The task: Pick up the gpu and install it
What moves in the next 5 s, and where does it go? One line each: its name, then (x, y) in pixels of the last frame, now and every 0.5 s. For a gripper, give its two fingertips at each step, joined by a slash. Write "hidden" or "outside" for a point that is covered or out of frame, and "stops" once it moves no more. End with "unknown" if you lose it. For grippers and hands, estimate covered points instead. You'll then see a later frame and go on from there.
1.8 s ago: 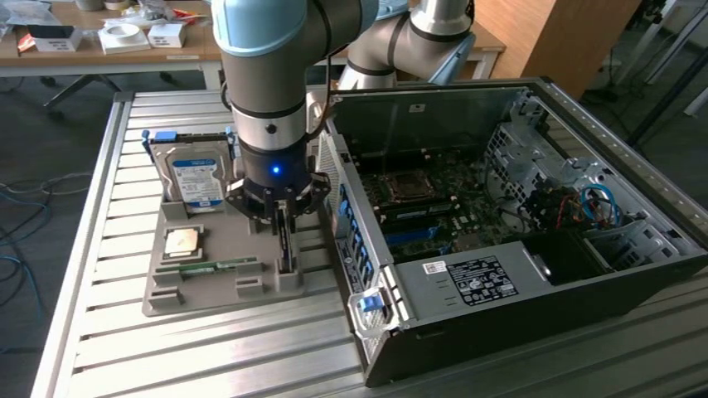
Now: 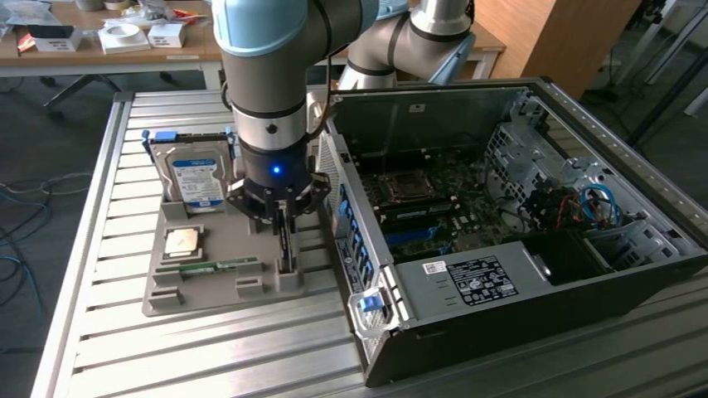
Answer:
black graphics card: (283, 229) (283, 229) (283, 229) (283, 229) (284, 228) (284, 228) (284, 228) (284, 225) (284, 221) (283, 217) (283, 212)
gripper: (293, 230)/(277, 232) (291, 230)/(280, 232) (291, 230)/(280, 232) (291, 230)/(280, 232) (291, 231)/(280, 232) (291, 231)/(280, 232) (291, 230)/(280, 231) (291, 226)/(279, 228) (290, 222)/(279, 224) (290, 218)/(279, 219) (290, 213)/(278, 215)

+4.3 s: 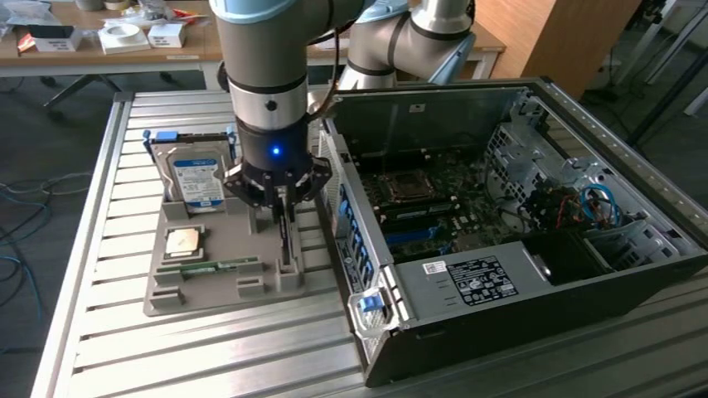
black graphics card: (283, 219) (283, 214) (283, 209) (283, 202) (282, 196) (282, 189) (282, 181) (281, 172) (281, 164) (281, 154) (281, 143)
gripper: (290, 220)/(279, 221) (290, 215)/(278, 217) (290, 211)/(278, 212) (290, 205)/(278, 206) (289, 198)/(277, 199) (289, 190)/(276, 191) (289, 182)/(276, 184) (288, 174)/(275, 176) (288, 165)/(274, 166) (287, 154)/(274, 156) (287, 144)/(273, 145)

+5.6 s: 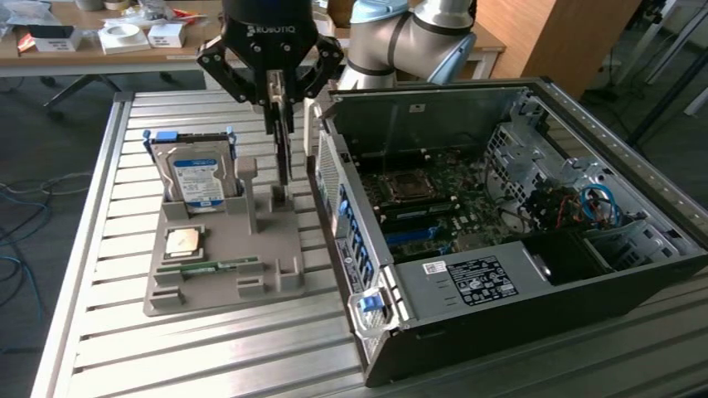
black graphics card: (280, 132) (280, 123) (280, 116) (281, 113) (283, 112) (285, 112) (287, 112) (296, 111) (311, 111) (324, 111) (336, 111)
gripper: (287, 131)/(272, 133) (286, 122)/(271, 123) (286, 114)/(270, 115) (286, 111)/(270, 112) (286, 111)/(270, 112) (286, 111)/(270, 112) (289, 110)/(273, 111) (299, 110)/(284, 110) (313, 108)/(299, 109) (327, 107)/(312, 108) (337, 106)/(323, 107)

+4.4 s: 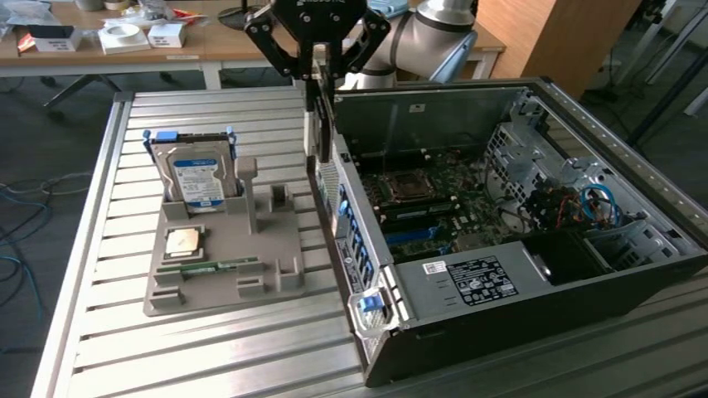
black graphics card: (322, 111) (334, 111) (344, 111) (353, 111) (362, 110) (372, 109) (383, 109) (395, 109) (406, 108) (417, 107) (426, 107)
gripper: (324, 108)/(309, 108) (335, 107)/(321, 108) (345, 106)/(331, 107) (354, 105)/(340, 106) (362, 105)/(347, 105) (371, 104)/(357, 105) (383, 103)/(370, 104) (395, 102)/(381, 103) (406, 101)/(393, 102) (416, 100)/(403, 101) (426, 100)/(413, 100)

